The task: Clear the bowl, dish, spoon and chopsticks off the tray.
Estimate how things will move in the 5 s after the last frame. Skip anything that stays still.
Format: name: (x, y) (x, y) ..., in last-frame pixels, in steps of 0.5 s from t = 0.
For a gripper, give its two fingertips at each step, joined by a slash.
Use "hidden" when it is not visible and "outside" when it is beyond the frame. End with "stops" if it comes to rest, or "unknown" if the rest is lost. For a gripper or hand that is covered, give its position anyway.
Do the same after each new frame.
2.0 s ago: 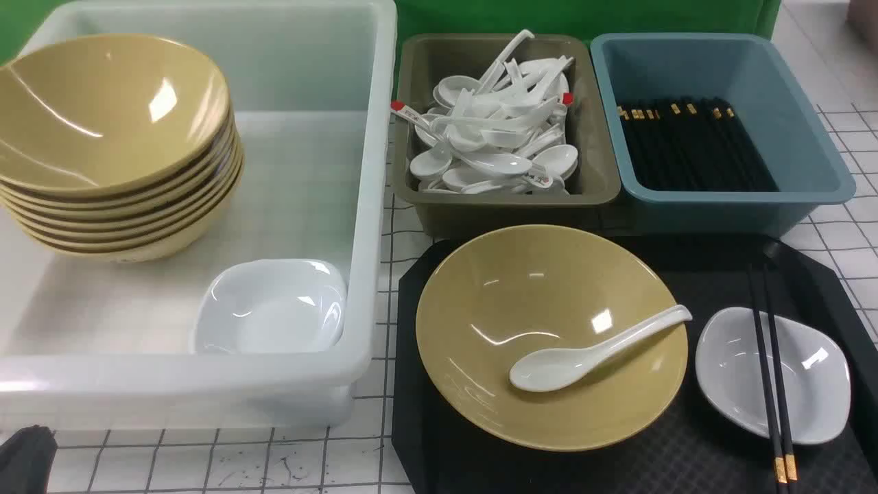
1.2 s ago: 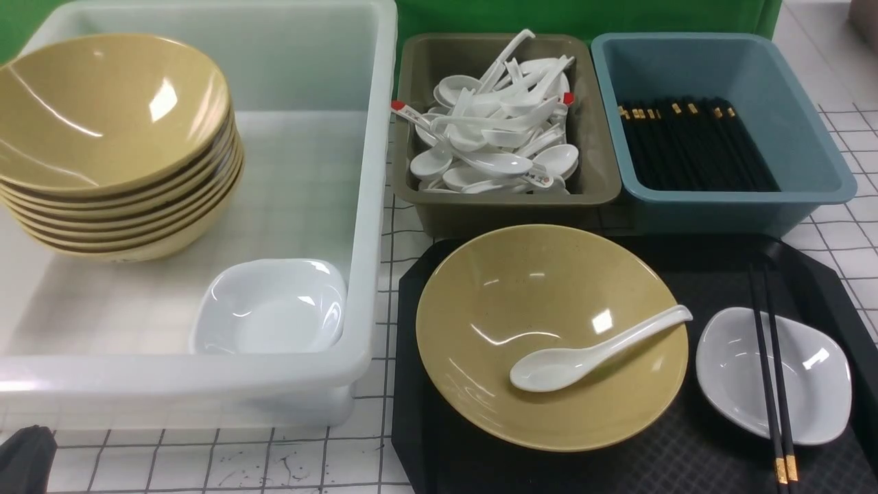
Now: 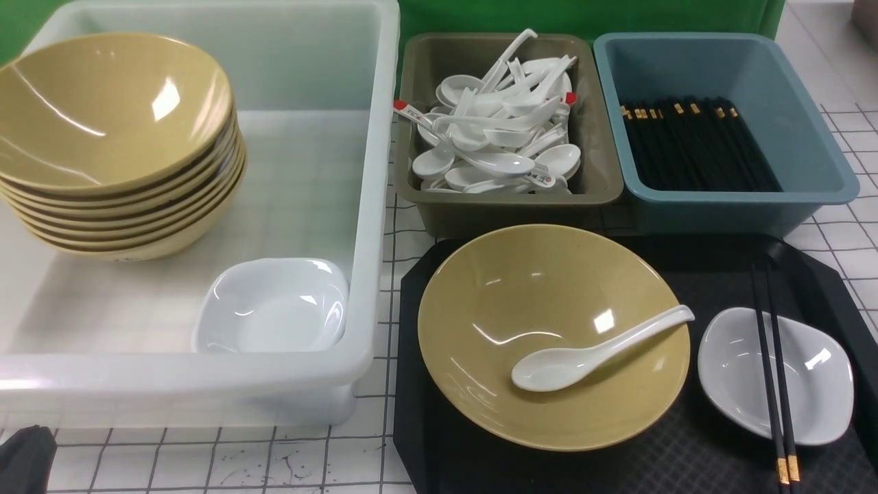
black chopsticks: (774, 373) (774, 373) (774, 373) (774, 373) (774, 373) (774, 373) (774, 373) (779, 381) (820, 224) (774, 91) (711, 108)
robot's left gripper: (39, 445)/(39, 445) (27, 399)/(27, 399) (16, 382)/(16, 382) (6, 321)/(6, 321) (157, 324)/(157, 324) (455, 320)/(455, 320) (507, 373)/(507, 373) (507, 373)/(507, 373) (539, 326)/(539, 326) (634, 36)/(634, 36) (527, 104)/(527, 104)
robot's right gripper: outside outside outside outside (850, 316)/(854, 313) (819, 376)/(862, 364) (758, 393)/(823, 388) (756, 412)/(786, 411) (814, 315)/(833, 312) (752, 61)/(768, 61) (688, 133)/(731, 130)

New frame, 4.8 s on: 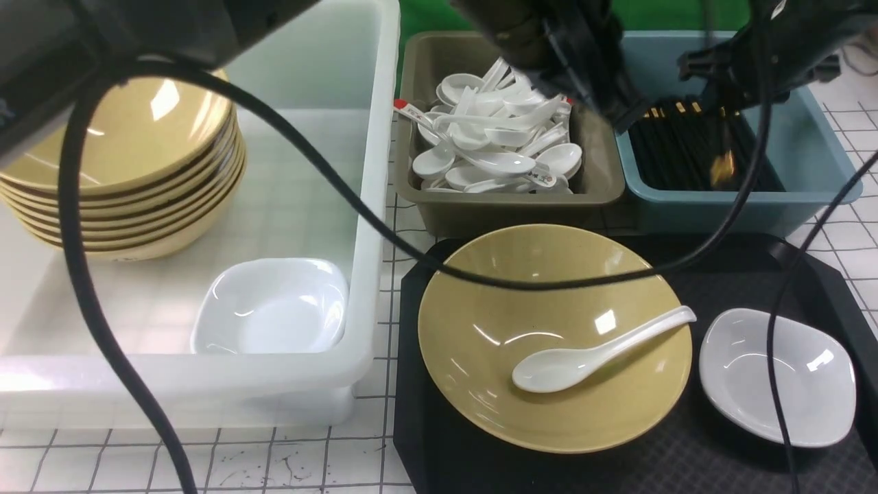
black chopsticks: (715, 91) (705, 134) (702, 148) stops
white soup spoon: (595, 353) (595, 353) (595, 353) (595, 353) (594, 329) (576, 176) (554, 45) (539, 90) (530, 117) (530, 117) hidden
large tan bowl: (553, 338) (553, 338) (553, 338) (553, 338) (553, 338) (553, 338) (553, 338) (553, 338) (553, 338) (560, 339) (533, 260)
robot's left gripper: (583, 74)/(583, 74) (380, 197)/(380, 197) (333, 370)/(333, 370) (340, 373)/(340, 373) (344, 338)/(344, 338) (392, 136)/(392, 136) (396, 122)/(396, 122) (414, 143)/(419, 145) (452, 223)/(497, 255) (462, 269)/(499, 290) (471, 207)/(473, 208)
robot's right gripper: (701, 105)/(725, 106) (641, 149)/(681, 129) (642, 378)/(639, 323) (619, 394)/(605, 341) (602, 375)/(595, 349) (522, 100)/(536, 74) (521, 46)/(562, 28) outside (718, 210)/(721, 207) (779, 332)/(782, 328) (709, 177)/(712, 173)

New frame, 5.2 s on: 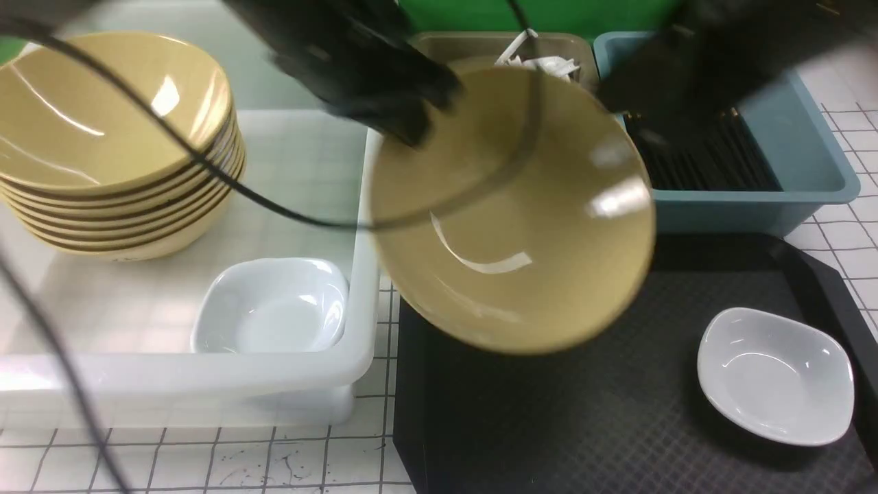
large tan bowl: (512, 207) (367, 169) (223, 131) (107, 100) stops
small white dish: (775, 376) (775, 376) (775, 376) (775, 376) (775, 376) (775, 376) (777, 381) (763, 358) (634, 186) (452, 234) (270, 281)
robot's left gripper: (403, 126)/(406, 127) outside outside/(12, 74) outside (344, 65)/(397, 76) (654, 297)/(700, 333) (712, 339)/(743, 362) (736, 313)/(739, 315) (572, 100)/(575, 102) (147, 155)/(150, 155) (222, 235)/(225, 235)
robot's right gripper: (586, 97)/(589, 92) (357, 144)/(360, 137) (397, 150)/(399, 143) (500, 116)/(504, 111) (698, 177)/(702, 172) outside outside outside (840, 329)/(844, 324) (576, 299)/(579, 293) (549, 321)/(552, 315)

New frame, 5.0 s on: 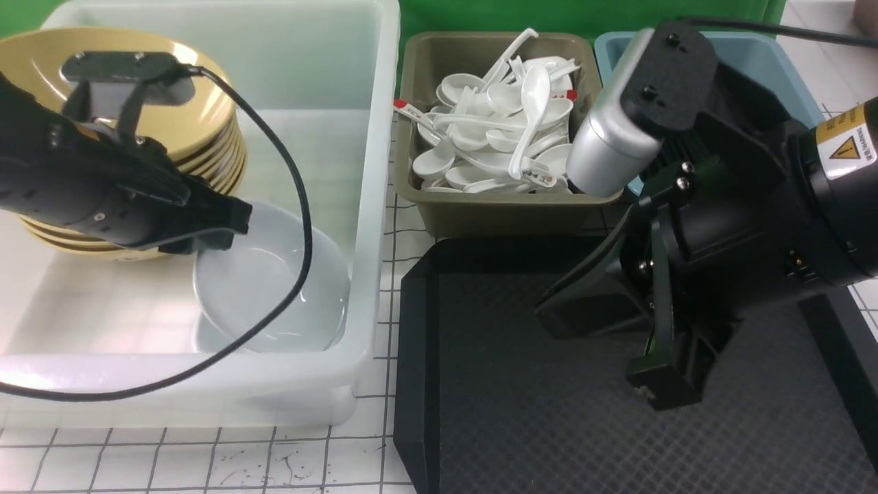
small white dish: (270, 281) (268, 305) stops
robot's left gripper: (222, 235)/(225, 235) (198, 264)/(240, 273) (77, 284)/(111, 291) (56, 369)/(57, 369) (50, 367)/(50, 367) (57, 390)/(57, 390) (58, 390)/(58, 390) (58, 390)/(58, 390) (58, 390)/(58, 390) (34, 396)/(34, 396) (38, 353)/(38, 353)
robot's right gripper: (549, 321)/(552, 315) (556, 326)/(559, 319) (706, 306)/(710, 297) (760, 341)/(767, 331) (778, 302)/(787, 290) (782, 325)/(792, 313) outside outside stops

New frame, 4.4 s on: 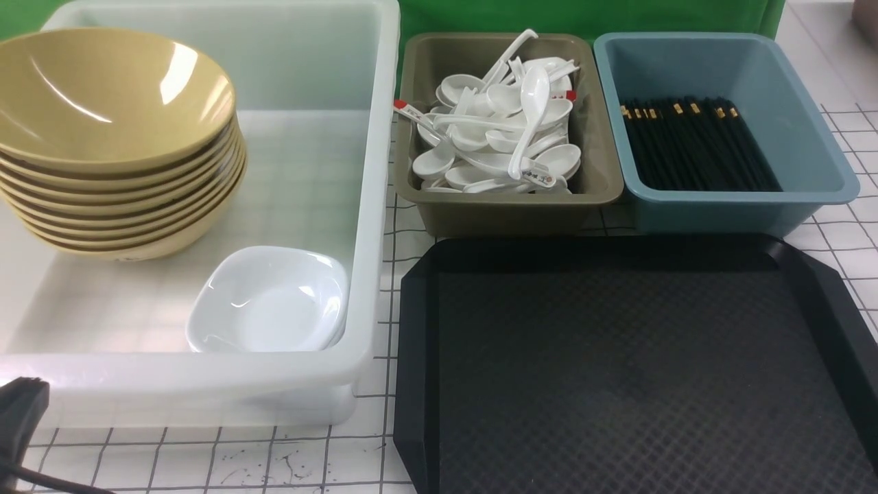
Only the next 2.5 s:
robot's left gripper: (33, 396)/(33, 396) (50, 349)/(50, 349) (8, 414)/(8, 414) (29, 445)/(29, 445) (48, 444)/(48, 444) (49, 444)/(49, 444)

